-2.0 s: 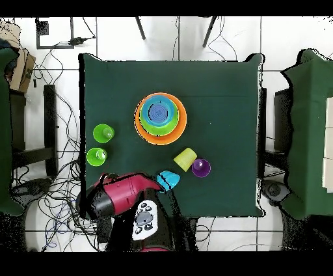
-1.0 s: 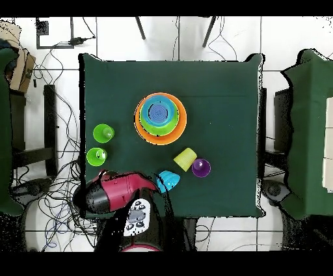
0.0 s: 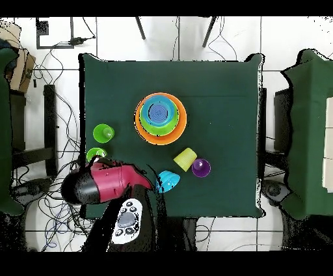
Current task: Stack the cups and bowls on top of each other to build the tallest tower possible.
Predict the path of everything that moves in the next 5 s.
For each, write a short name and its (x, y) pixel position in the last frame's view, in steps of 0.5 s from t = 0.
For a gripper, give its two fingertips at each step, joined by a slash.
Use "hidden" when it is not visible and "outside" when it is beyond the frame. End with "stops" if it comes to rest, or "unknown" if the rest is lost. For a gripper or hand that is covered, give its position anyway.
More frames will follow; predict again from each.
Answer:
gripper: (111, 156)/(121, 159) (106, 152)/(116, 156) (107, 153)/(117, 157) (110, 156)/(119, 160) (110, 157)/(120, 161) (108, 155)/(117, 158) (104, 152)/(113, 156) (104, 153)/(114, 157) (106, 156)/(115, 159) stops

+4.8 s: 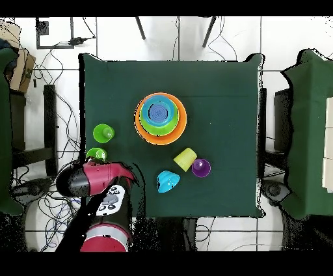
green plastic cup: (97, 157) (97, 157) (97, 157) (97, 157) (97, 157) (97, 157) (99, 156) (99, 156) (97, 152) (96, 149) (98, 149)
gripper: (105, 158)/(114, 162) (103, 154)/(113, 158) (103, 155)/(112, 159) (104, 154)/(113, 158) (105, 153)/(114, 157) (106, 155)/(115, 159) (111, 158)/(111, 158) (108, 158)/(108, 158) (106, 153)/(106, 153) (105, 150)/(105, 150) (109, 152)/(109, 152)

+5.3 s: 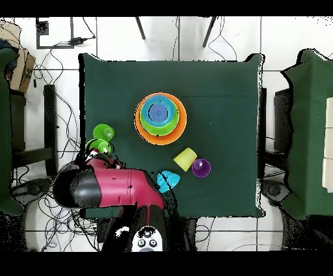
green plastic cup: (99, 149) (99, 148) (101, 147) (109, 141) (122, 133) (132, 122) (138, 116) (147, 112) (149, 108) (147, 106) (149, 106)
gripper: (111, 153)/(111, 153) (111, 151)/(111, 151) (113, 150)/(113, 150) (120, 147)/(120, 147) (133, 138)/(133, 138) (146, 126)/(146, 126) (152, 121)/(152, 121) (161, 116)/(161, 116) (163, 112)/(163, 112) (160, 108)/(160, 108) (161, 109)/(161, 109)

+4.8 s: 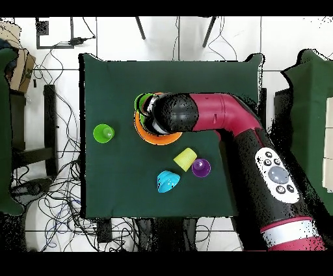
green plastic cup: (148, 105) (151, 106) (154, 106) (156, 104) (158, 99) (157, 98) (156, 99) (156, 99) (154, 99) stops
gripper: (160, 108)/(160, 108) (164, 110)/(164, 110) (167, 109)/(167, 109) (169, 107)/(169, 107) (171, 101)/(171, 101) (170, 100)/(170, 100) (169, 102)/(169, 102) stops

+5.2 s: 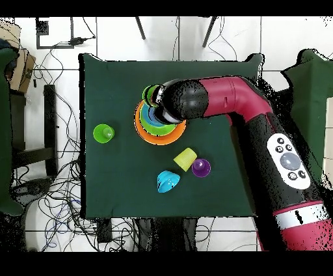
green plastic cup: (155, 96) (155, 95) (156, 94) (159, 95) (163, 97) (166, 100) (166, 101) (166, 103) (164, 106) (161, 110) (160, 112)
gripper: (168, 99)/(168, 99) (169, 97)/(169, 97) (169, 96)/(169, 96) (171, 96)/(171, 96) (176, 98)/(176, 98) (179, 101)/(179, 101) (179, 103)/(179, 103) (178, 104)/(178, 104) (177, 107)/(177, 107) (175, 113)/(175, 113) (174, 114)/(174, 114)

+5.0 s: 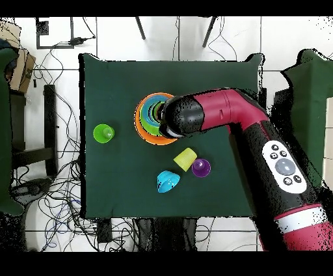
gripper: (174, 114)/(174, 114) (173, 114)/(173, 114) (166, 116)/(167, 116) (160, 115)/(171, 117) (162, 113)/(173, 116) (167, 108)/(179, 111) (172, 113)/(184, 116) (168, 124)/(180, 127) (154, 130)/(166, 132) (135, 131)/(147, 132) (122, 137)/(134, 138)

